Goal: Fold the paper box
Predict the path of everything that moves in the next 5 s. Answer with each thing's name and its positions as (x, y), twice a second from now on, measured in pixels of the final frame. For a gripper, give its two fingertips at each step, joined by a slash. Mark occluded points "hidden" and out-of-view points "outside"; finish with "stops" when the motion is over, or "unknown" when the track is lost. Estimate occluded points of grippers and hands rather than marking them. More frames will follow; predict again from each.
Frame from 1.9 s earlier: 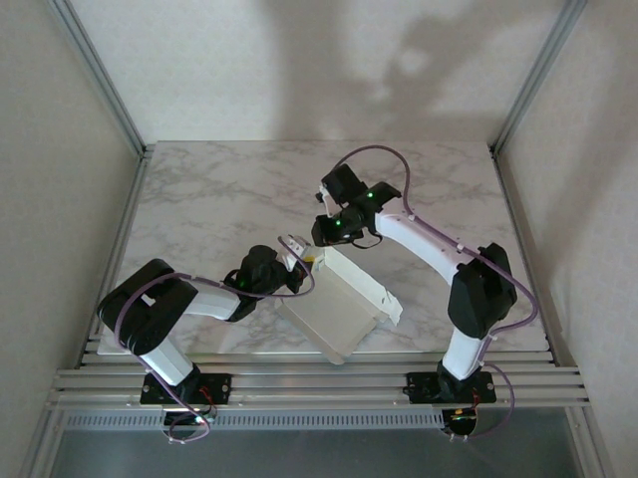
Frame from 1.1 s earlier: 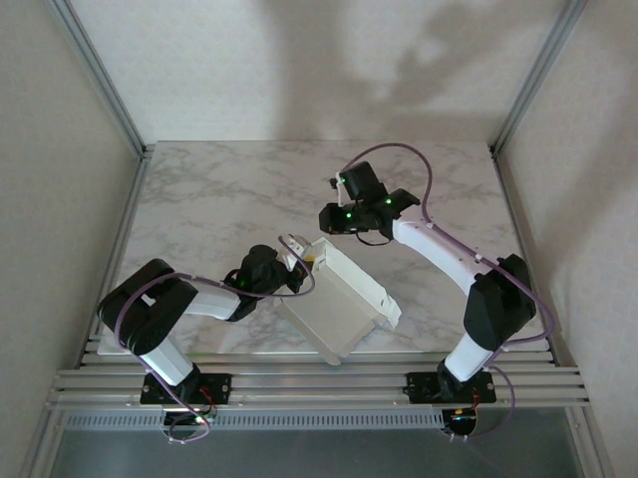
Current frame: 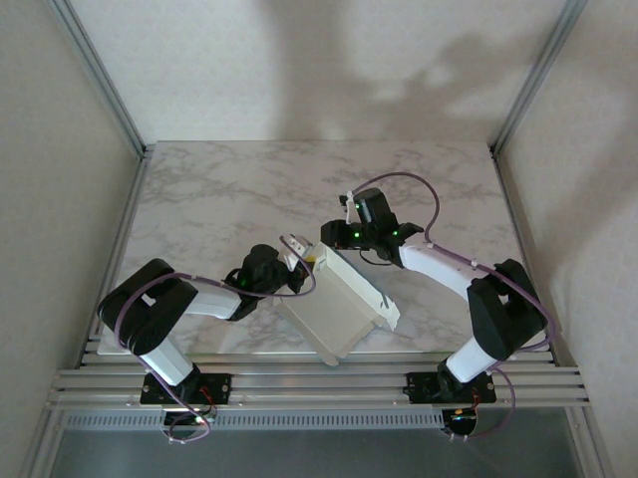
robot's left gripper: (314, 259)/(315, 260) (315, 259)/(315, 259) (315, 260)/(315, 260) (316, 260)/(316, 260) (314, 260)/(317, 263) (295, 245)/(304, 252) (293, 261)/(302, 266) (309, 259)/(316, 267) (320, 257)/(326, 264) (326, 258)/(329, 261) (329, 257)/(330, 257)

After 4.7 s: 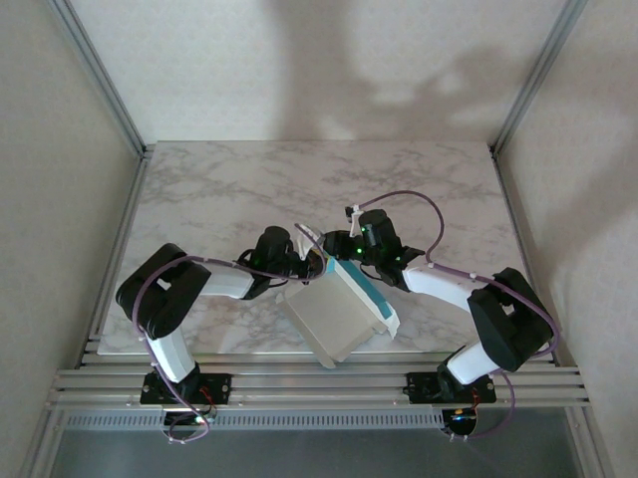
teal and white paper box: (337, 308) (337, 306) (339, 298) (342, 287) (343, 285) stops
robot's left gripper: (328, 258)/(329, 259) (329, 255)/(330, 256) (327, 256)/(328, 257) (309, 251)/(312, 252) (295, 247)/(307, 252) (315, 279)/(325, 284) (333, 303)/(341, 308) (338, 299)/(343, 300) (333, 298)/(338, 298) (350, 299)/(359, 303) (347, 319)/(355, 326)
robot's right gripper: (324, 240)/(330, 240) (328, 239)/(334, 239) (327, 240)/(335, 241) (344, 237)/(360, 239) (367, 250)/(384, 252) (385, 256)/(400, 261) (386, 270)/(399, 275) (388, 284)/(399, 289) (394, 288)/(397, 290) (399, 292)/(399, 292) (397, 287)/(397, 287)

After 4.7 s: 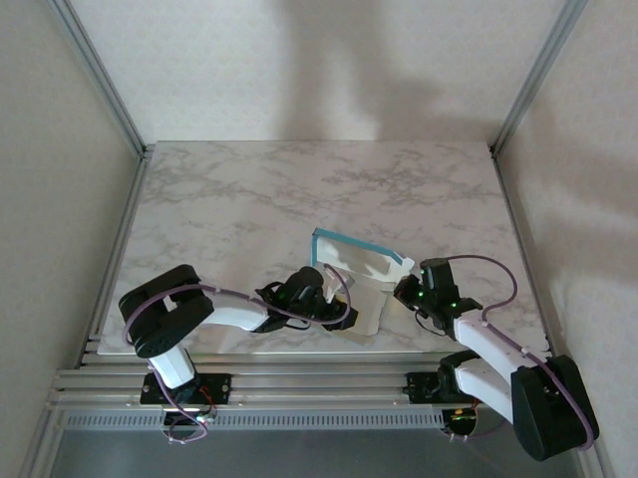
robot's left gripper: (351, 309)/(359, 316) (349, 320)/(356, 326) (358, 322)/(365, 327) (362, 325)/(368, 330) stops
robot's right gripper: (398, 289)/(398, 289) (396, 285)/(396, 285) (392, 280)/(392, 280) (384, 281)/(384, 281) (385, 274)/(385, 274) (377, 273)/(377, 273) (375, 276)/(375, 276) (389, 266)/(393, 268) (378, 234)/(394, 242) (377, 236)/(392, 245) (377, 236)/(384, 242)

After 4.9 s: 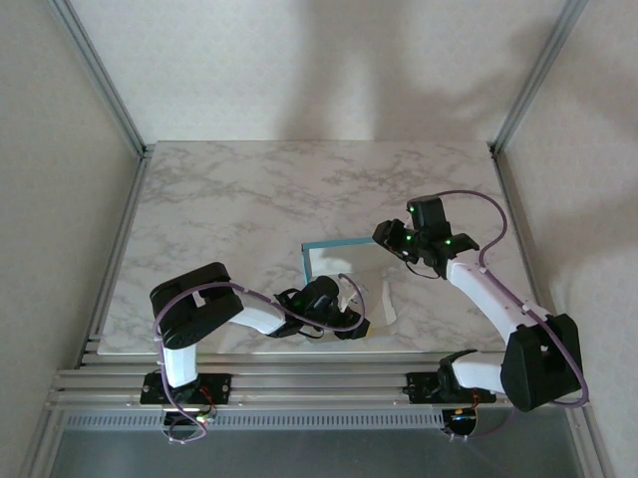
robot's left gripper: (365, 323)/(371, 328) (365, 323)/(371, 328) (363, 296)/(370, 301) (353, 231)/(361, 235) (355, 239)/(364, 247) (363, 238)/(373, 247) stops
robot's right gripper: (376, 236)/(386, 243) (377, 237)/(380, 239) (378, 239)/(380, 241) (379, 245)/(382, 247) (378, 247)/(381, 250) (379, 248)/(382, 251) (384, 243)/(393, 248) (395, 239)/(412, 242) (392, 242)/(410, 241) (388, 246)/(405, 244) (387, 251)/(392, 250)

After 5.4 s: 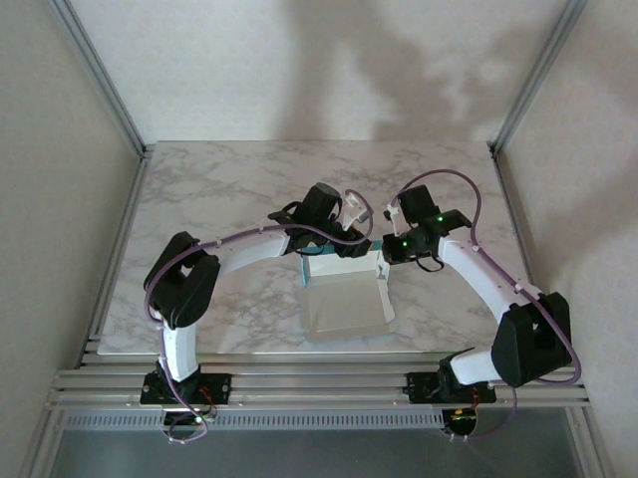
robot's left gripper: (364, 239)/(371, 247) (364, 238)/(371, 246) (361, 240)/(369, 247) (355, 228)/(363, 234) (374, 300)/(380, 310) (383, 303)/(390, 312) (374, 293)/(381, 298) stops

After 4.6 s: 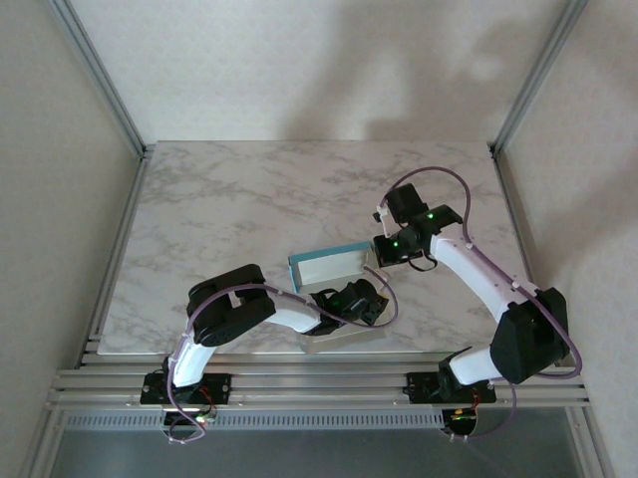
teal and white paper box: (337, 297) (337, 297) (336, 297) (334, 297) (332, 297) (328, 298) (320, 297) (309, 294) (304, 298) (308, 307) (314, 309)
robot's left gripper: (377, 293)/(384, 298) (376, 293)/(384, 298) (376, 293)/(384, 298) (368, 281)/(377, 288) (351, 293)/(358, 299) (335, 260)/(344, 266) (309, 213)/(322, 219) (314, 230)/(327, 237) (316, 234)/(326, 238) (318, 242)/(325, 245) (316, 241)/(325, 243)
robot's right gripper: (381, 258)/(381, 258) (382, 259)/(382, 259) (381, 260)/(381, 260) (380, 263)/(380, 263) (379, 263)/(379, 263) (375, 265)/(375, 265) (365, 259)/(365, 259) (347, 251)/(347, 251) (338, 254)/(338, 254) (333, 260)/(333, 260) (332, 262)/(332, 262)

